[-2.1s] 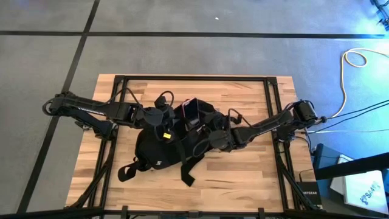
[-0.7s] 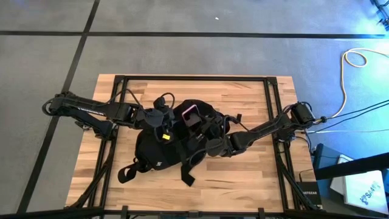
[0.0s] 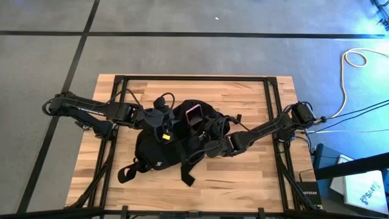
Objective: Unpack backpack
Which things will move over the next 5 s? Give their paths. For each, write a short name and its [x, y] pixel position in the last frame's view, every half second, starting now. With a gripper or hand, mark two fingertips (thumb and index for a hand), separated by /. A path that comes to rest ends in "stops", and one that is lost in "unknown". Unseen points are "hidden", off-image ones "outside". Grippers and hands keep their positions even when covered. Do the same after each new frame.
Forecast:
robot's right gripper: [189, 125]/[201, 117] [189, 126]/[200, 117] [188, 127]/[201, 116] [187, 126]/[200, 115] [195, 120]/[206, 108] [197, 118]/[205, 106] [201, 104]/[204, 99] [194, 95]/[194, 95] [195, 105]/[195, 105] [196, 113]/[196, 113] [198, 111]/[198, 111]

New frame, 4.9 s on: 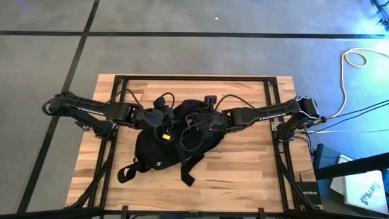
phone with pink case: [194, 123] [193, 125] [191, 129] [189, 134] [188, 136] [188, 136] hidden hidden hidden hidden hidden
robot's right gripper: [198, 111]/[198, 111] [196, 111]/[196, 111] [190, 126]/[190, 126] [188, 133]/[188, 133] [195, 125]/[195, 125] [193, 127]/[193, 127] [185, 131]/[185, 131] [177, 145]/[177, 145] [203, 124]/[204, 123] [212, 127]/[220, 118] [213, 126]/[222, 116]

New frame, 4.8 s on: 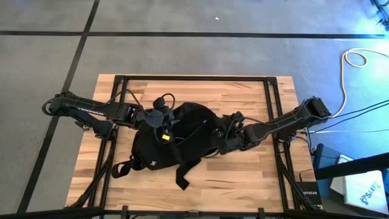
robot's left gripper: [179, 118]/[179, 118] [179, 118]/[179, 118] [179, 118]/[179, 118] [179, 118]/[179, 118] [179, 118]/[179, 118] [179, 118]/[179, 118] [179, 118]/[179, 118] [179, 118]/[179, 119] [180, 118]/[180, 118] [178, 115]/[179, 119] [184, 98]/[191, 112]
robot's right gripper: [212, 126]/[223, 116] [213, 130]/[218, 120] [211, 121]/[216, 112] [207, 126]/[210, 116] [207, 129]/[208, 121] [207, 125]/[207, 125] stops

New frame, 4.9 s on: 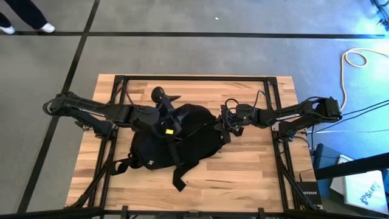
human hand: outside outside outside outside outside [13, 104]/[22, 105] [19, 136]/[27, 137] [24, 183]/[32, 182] [18, 200]/[27, 198] outside outside
robot's left gripper: [180, 97]/[188, 110] [200, 128]/[206, 142] [198, 132]/[207, 142] [192, 124]/[203, 132] [198, 120]/[209, 129] [201, 119]/[207, 124] [204, 121]/[204, 121] [203, 123]/[203, 123] [203, 121]/[203, 122] [199, 120]/[204, 124] [200, 120]/[201, 121]

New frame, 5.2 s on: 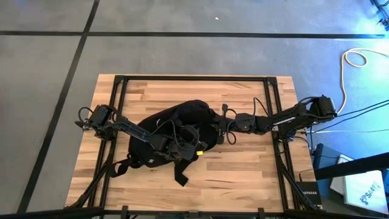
black sling bag: [174, 133] [174, 133] [174, 133] [176, 131] [178, 128] stops
robot's left gripper: [201, 121]/[201, 121] [199, 121]/[199, 121] [197, 121]/[197, 121] [191, 119]/[191, 119] [200, 121]/[202, 123] [200, 117]/[206, 122] [202, 117]/[205, 119] [202, 117]/[205, 120] [200, 115]/[203, 118] [203, 116]/[204, 117] [204, 115]/[207, 117]
robot's right gripper: [205, 122]/[205, 122] [205, 121]/[205, 121] [205, 120]/[205, 120] [211, 113]/[211, 113] [210, 117]/[210, 117] stops

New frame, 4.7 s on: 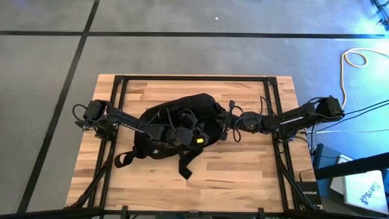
black sling bag: [179, 126] [179, 126] [179, 126] [179, 125] [182, 122] [180, 123] [177, 125] [177, 124] [177, 122] [177, 120] [177, 118]
robot's left gripper: [205, 116]/[207, 118] [203, 115]/[205, 116] [204, 115]/[204, 115] [202, 115]/[202, 115] [194, 112]/[194, 112] [202, 124]/[202, 124] [194, 124]/[196, 125] [195, 128]/[199, 131] [188, 162]/[189, 167] [171, 127]/[172, 129] [174, 118]/[175, 119]

